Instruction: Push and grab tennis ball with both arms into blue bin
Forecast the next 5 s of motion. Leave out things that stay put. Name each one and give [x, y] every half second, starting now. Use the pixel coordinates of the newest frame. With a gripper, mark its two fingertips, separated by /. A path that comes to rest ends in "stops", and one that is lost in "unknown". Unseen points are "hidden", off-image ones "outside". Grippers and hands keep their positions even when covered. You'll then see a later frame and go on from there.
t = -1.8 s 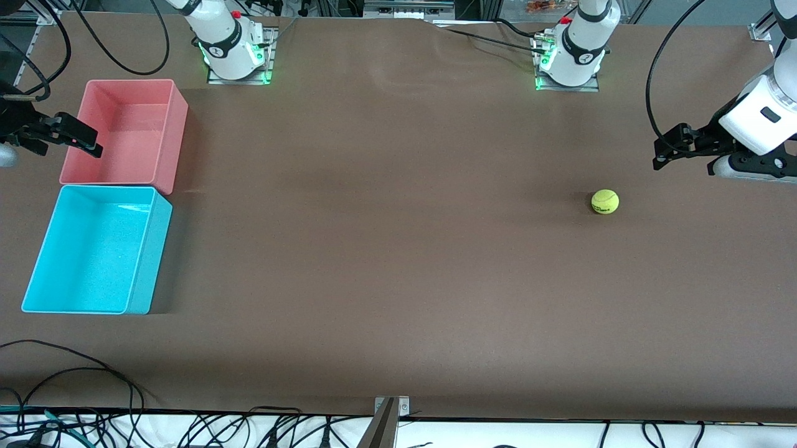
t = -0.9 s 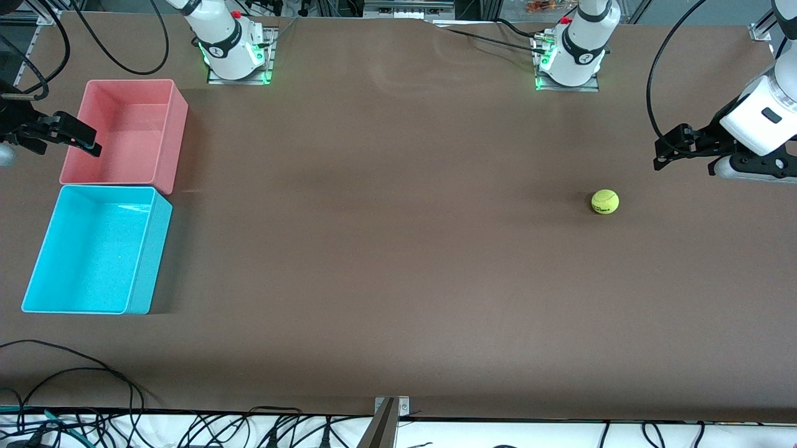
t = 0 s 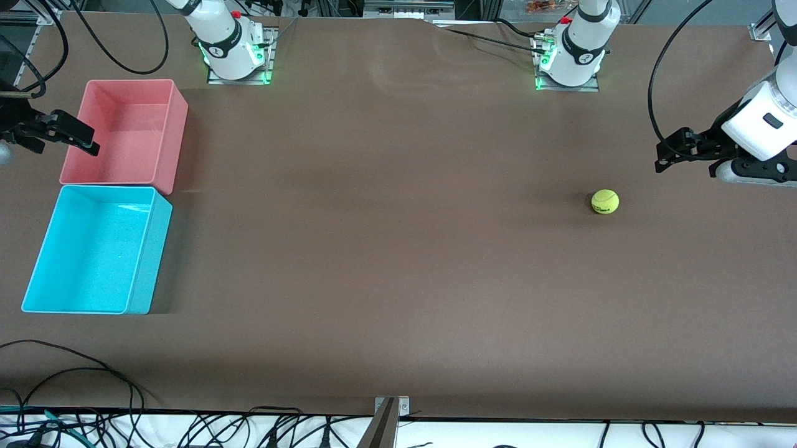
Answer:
robot's left gripper: [659, 167]/[709, 171] [659, 170]/[708, 174] [664, 171]/[713, 174] [664, 171]/[713, 174] [664, 172]/[713, 175] [667, 173]/[716, 176] [671, 173]/[720, 175] [695, 186]/[736, 183] [722, 193]/[726, 191] [737, 197]/[737, 196] [703, 213]/[703, 213]

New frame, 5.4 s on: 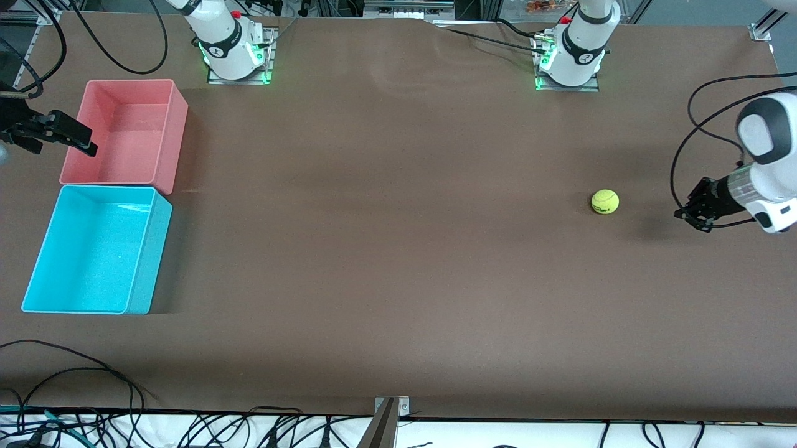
yellow tennis ball: [604, 202] [604, 202] [604, 202] [604, 202] [590, 203] [531, 211] [437, 222] [355, 233] [278, 244] [228, 256] [177, 269]
robot's left gripper: [676, 215]/[676, 215] [667, 208]/[667, 207] [656, 207]/[656, 207] [666, 205]/[666, 205] [629, 201]/[629, 200] [544, 199]/[544, 199] [560, 198]/[560, 198] [628, 214]/[628, 214] [684, 233]/[692, 220] [706, 234]/[741, 219] [724, 221]/[769, 218]
robot's right gripper: [42, 149]/[92, 151] [42, 149]/[92, 151] [42, 149]/[92, 151] [42, 149]/[93, 151] [42, 149]/[93, 151] [42, 149]/[93, 151] [42, 149]/[93, 151] [46, 151]/[97, 153] [58, 166]/[107, 167] [68, 170]/[117, 170] [73, 192]/[120, 194]

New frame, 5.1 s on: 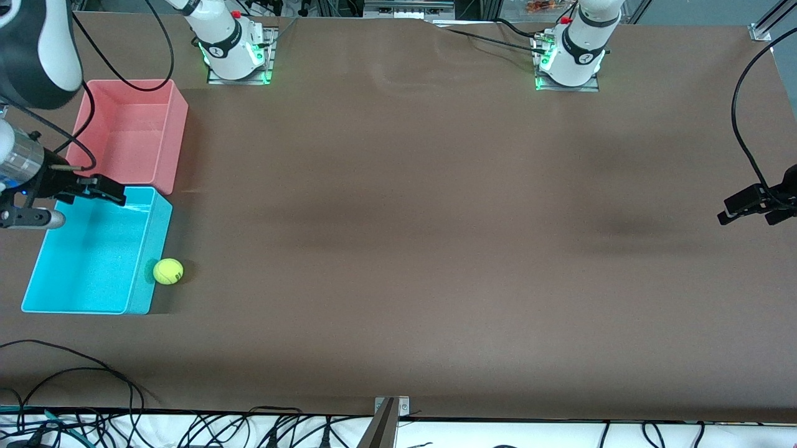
yellow tennis ball: [168, 271] [180, 278] [187, 280] [185, 280] [184, 280] [185, 278] [160, 264] [110, 236] [109, 221] [127, 219] [132, 225]
robot's left gripper: [722, 220]/[767, 220] [710, 211]/[758, 223] [676, 191]/[726, 203] [683, 189]/[735, 201] [687, 189]/[739, 200] [687, 189]/[739, 200] [688, 189]/[740, 200] [688, 184]/[740, 196] [691, 181]/[744, 192] [686, 179]/[739, 192] [684, 179]/[737, 191]
robot's right gripper: [74, 199]/[121, 201] [79, 233]/[127, 234] [126, 270]/[167, 269] [159, 280]/[195, 279] [169, 283]/[204, 282] [177, 280]/[202, 279] [164, 271]/[188, 270] [95, 232]/[123, 230] [99, 214]/[121, 211] [117, 215]/[139, 213] [109, 217]/[139, 213]

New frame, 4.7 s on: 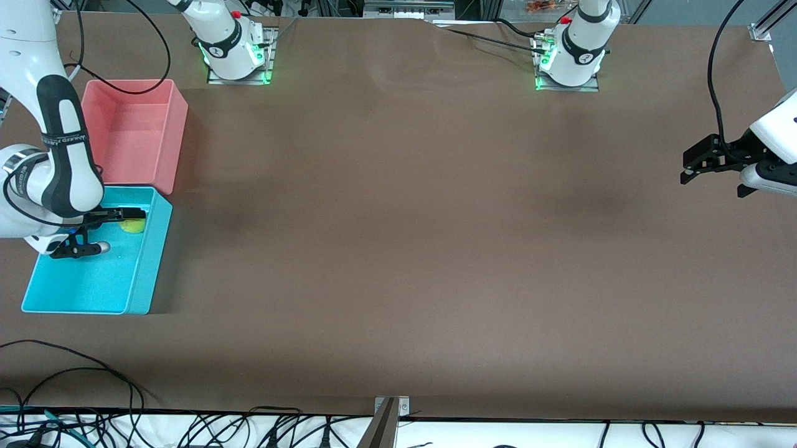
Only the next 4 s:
robot's right gripper: [113, 218]/[142, 214] [95, 218]/[127, 214] [56, 228]/[95, 224] [51, 225]/[94, 224] [20, 194]/[67, 193] [41, 167]/[90, 169] [42, 158]/[93, 159] [45, 154]/[95, 154] [43, 149]/[92, 151]

